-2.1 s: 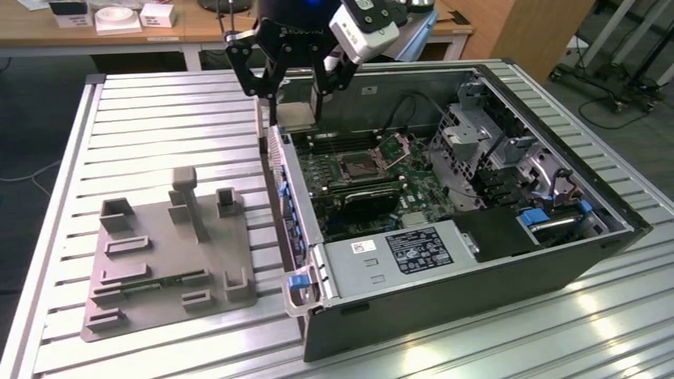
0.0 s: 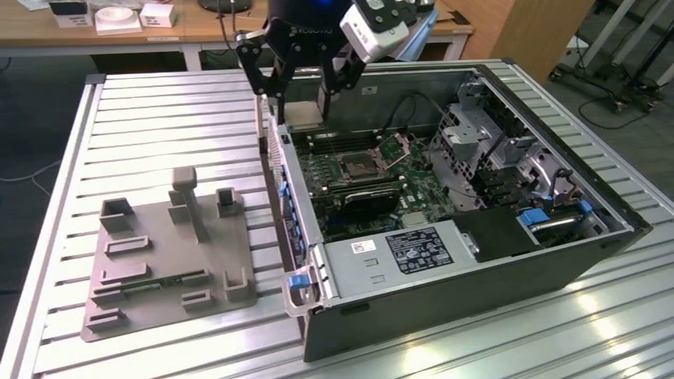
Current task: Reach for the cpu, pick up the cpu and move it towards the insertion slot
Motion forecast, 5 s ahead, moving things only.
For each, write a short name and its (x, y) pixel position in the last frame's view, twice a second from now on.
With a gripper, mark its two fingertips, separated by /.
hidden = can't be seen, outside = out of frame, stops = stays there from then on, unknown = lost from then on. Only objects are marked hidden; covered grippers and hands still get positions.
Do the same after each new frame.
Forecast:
square silver CPU: (303, 114) (314, 113) (321, 112) (327, 111) (332, 111) (336, 111) (340, 110) (344, 110) (347, 110) (350, 110) (353, 109)
gripper: (345, 164)/(311, 168) (355, 163)/(322, 167) (362, 161)/(329, 165) (367, 161)/(334, 165) (371, 160)/(339, 164) (375, 159)/(343, 163) (378, 159)/(346, 163) (381, 159)/(349, 163) (384, 158)/(352, 162) (387, 158)/(355, 162) (391, 157)/(359, 161)

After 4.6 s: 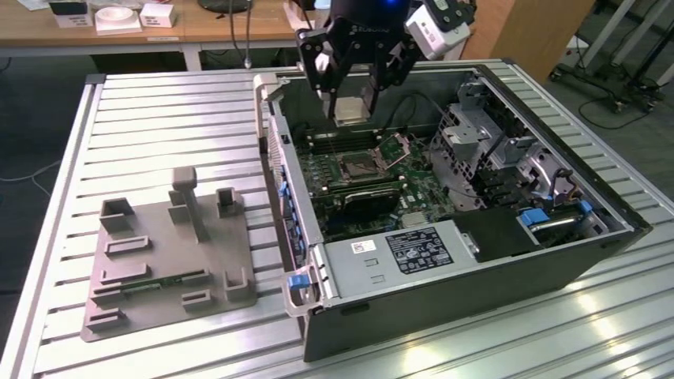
square silver CPU: (351, 109) (354, 109) (356, 109) (359, 109) (362, 109) (364, 108) (364, 108) (365, 108) stops
gripper: (388, 158)/(356, 162) (391, 157)/(360, 161) (395, 157)/(363, 161) (397, 157)/(366, 160) (399, 156)/(368, 160) (401, 156)/(370, 160) (401, 156)/(370, 160) (401, 156)/(370, 160) (401, 155)/(370, 159) stops

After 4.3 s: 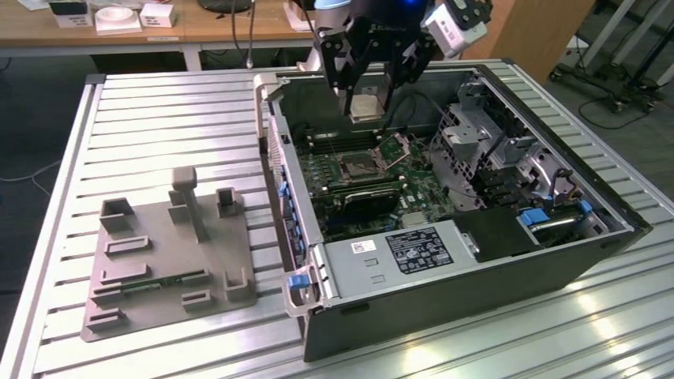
square silver CPU: (365, 107) (368, 106) (371, 105) (374, 104) (376, 103) (377, 103) (377, 103) (379, 101) (378, 96) (378, 93) (380, 90)
gripper: (401, 154)/(370, 158) (403, 152)/(373, 156) (405, 151)/(375, 155) (408, 150)/(378, 154) (410, 149)/(380, 153) (411, 149)/(382, 153) (411, 149)/(382, 153) (412, 147)/(383, 151) (412, 142)/(383, 145) (411, 137)/(383, 140) (412, 134)/(384, 137)

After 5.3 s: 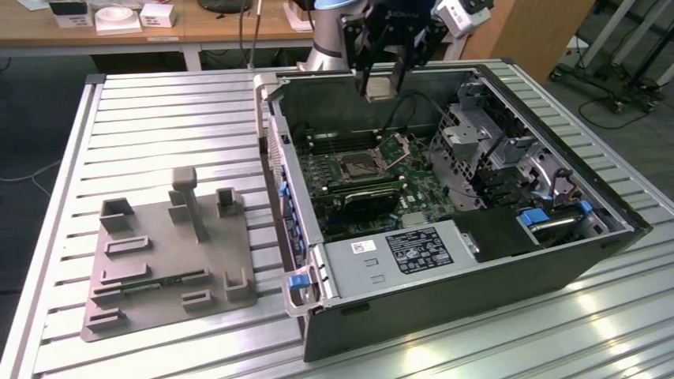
square silver CPU: (380, 88) (381, 87) (382, 86) (383, 84) (383, 83) (383, 82) (383, 82) (385, 82) (389, 81) (392, 80) (393, 77)
gripper: (412, 132)/(384, 135) (412, 130)/(385, 133) (413, 128)/(385, 131) (414, 126)/(387, 129) (415, 125)/(388, 128) (416, 125)/(388, 127) (416, 125)/(389, 127) (416, 125)/(389, 127) (420, 124)/(393, 127) (423, 123)/(397, 126) (424, 119)/(398, 122)

